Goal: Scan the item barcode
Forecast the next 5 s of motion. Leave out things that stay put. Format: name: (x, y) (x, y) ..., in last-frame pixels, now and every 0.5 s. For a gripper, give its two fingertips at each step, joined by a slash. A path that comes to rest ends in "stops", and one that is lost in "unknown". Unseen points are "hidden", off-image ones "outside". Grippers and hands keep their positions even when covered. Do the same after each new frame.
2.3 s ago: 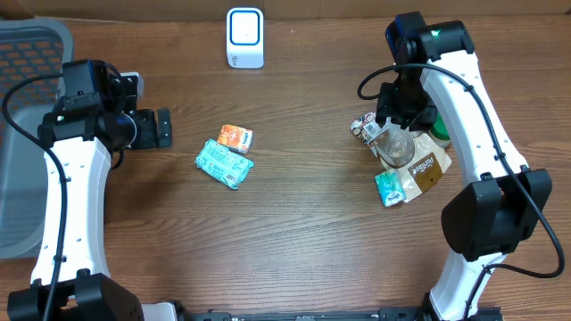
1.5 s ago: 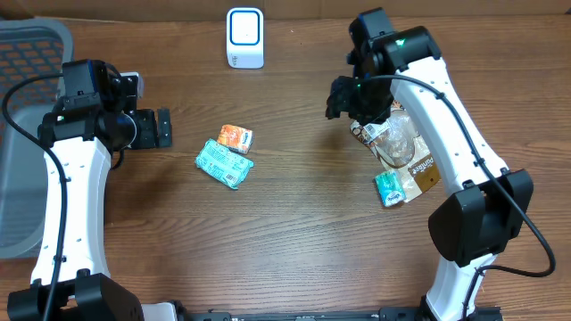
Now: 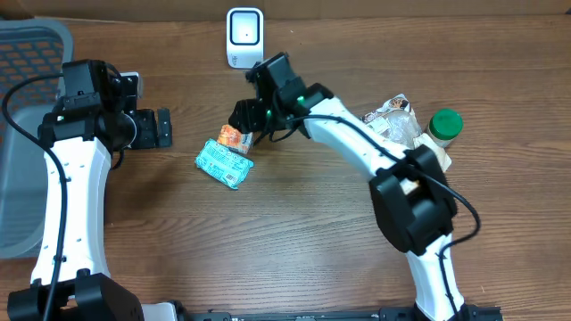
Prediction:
orange tissue pack: (236, 138) (235, 138) (234, 140) (259, 149) (289, 161) (291, 168) (291, 169) (286, 168) (278, 165) (270, 162) (281, 150)
robot's right gripper: (234, 124)/(254, 121) (243, 132)/(259, 129) (246, 136)/(246, 136) (297, 137)/(297, 137) (300, 155)/(300, 155) (301, 162)/(312, 161) (300, 153)/(314, 142) (299, 166)/(308, 158) (305, 169)/(305, 169) (283, 164)/(283, 164) (304, 132)/(304, 132)

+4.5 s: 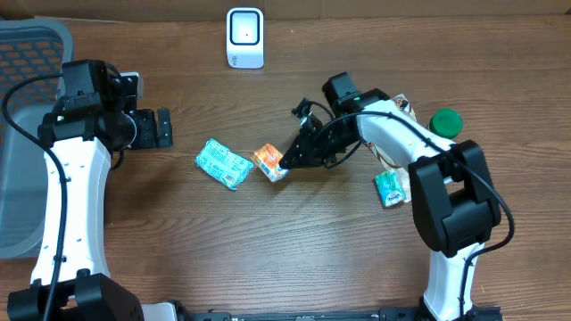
orange tissue pack: (270, 162) (281, 150) (291, 138) (302, 124) (306, 121) (305, 125) (297, 93) (289, 52) (280, 11) hidden hidden
robot's right gripper: (283, 164)/(283, 164) (304, 132)/(304, 132) (307, 135)/(307, 135) (315, 132)/(315, 132) (318, 130)/(317, 130) (317, 132)/(317, 132) (324, 145)/(324, 145) (335, 138)/(335, 138) (302, 9)/(302, 9) (268, 10)/(268, 10) (251, 26)/(251, 26)

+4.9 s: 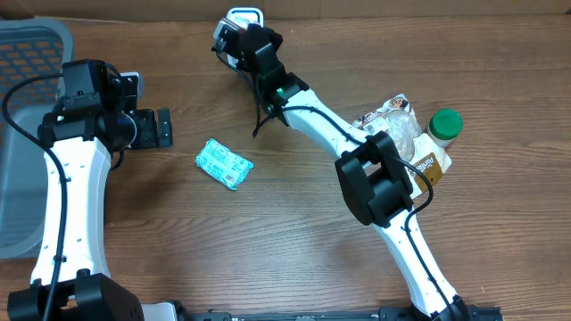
orange tissue pack: hidden hidden hidden (315, 66) (357, 137) (372, 176) (366, 189) stops
robot's right gripper: (251, 26)/(251, 26) (252, 26)/(252, 26) (269, 29)/(269, 28) (341, 92)/(341, 92) (369, 143)/(369, 143) (376, 167)/(385, 168) (347, 126)/(372, 128) (256, 120)/(275, 120) (202, 172)/(216, 164) (202, 182)/(215, 173) (210, 190)/(223, 183)

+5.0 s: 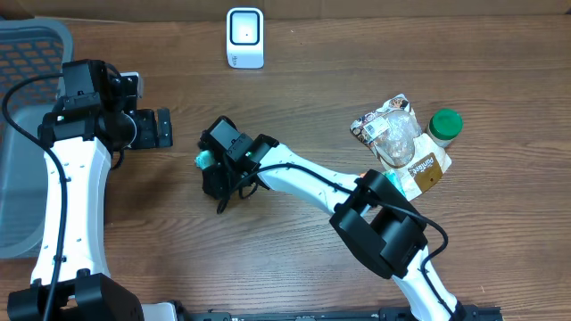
light teal wipes packet: (222, 163) (222, 161) (221, 159) (221, 159) hidden (234, 151) (237, 151) (234, 151) stops
robot's right gripper: (210, 190)/(223, 183) (240, 160)/(258, 158) (215, 129)/(231, 126) (186, 168)/(203, 161) (226, 167)/(246, 163) (242, 152)/(264, 148) (276, 139)/(283, 138) (248, 170)/(255, 168) (224, 165)/(233, 162) (256, 127)/(280, 121) (309, 102)/(340, 95)

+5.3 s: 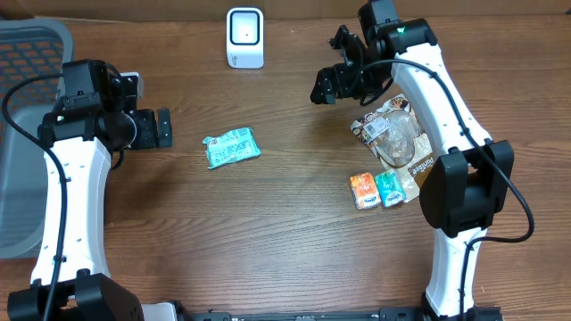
light teal wipes packet: (232, 148) (232, 148) (234, 148) (247, 149) (259, 149) (315, 100) (322, 114) (325, 129) stops
robot's right gripper: (314, 100)/(344, 93) (277, 106)/(303, 101) (243, 131)/(264, 126) (243, 143)/(244, 143) (273, 139)/(274, 139) (335, 96)/(335, 96) (343, 122)/(343, 122) (342, 127)/(343, 127) stops

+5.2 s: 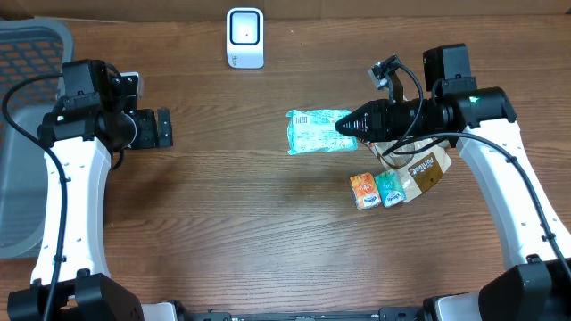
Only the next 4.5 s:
light teal wipes packet: (321, 131) (304, 88) (286, 45) (269, 2) (260, 7) (252, 12) (253, 13) (264, 18) (318, 43) (360, 63)
robot's right gripper: (339, 130)/(339, 130) (339, 129)/(339, 129) (329, 76)/(329, 76) outside (263, 0)/(263, 0) (252, 11)/(252, 11) (252, 13)/(252, 13) (253, 14)/(253, 14) (296, 20)/(296, 20) (395, 86)/(395, 86)

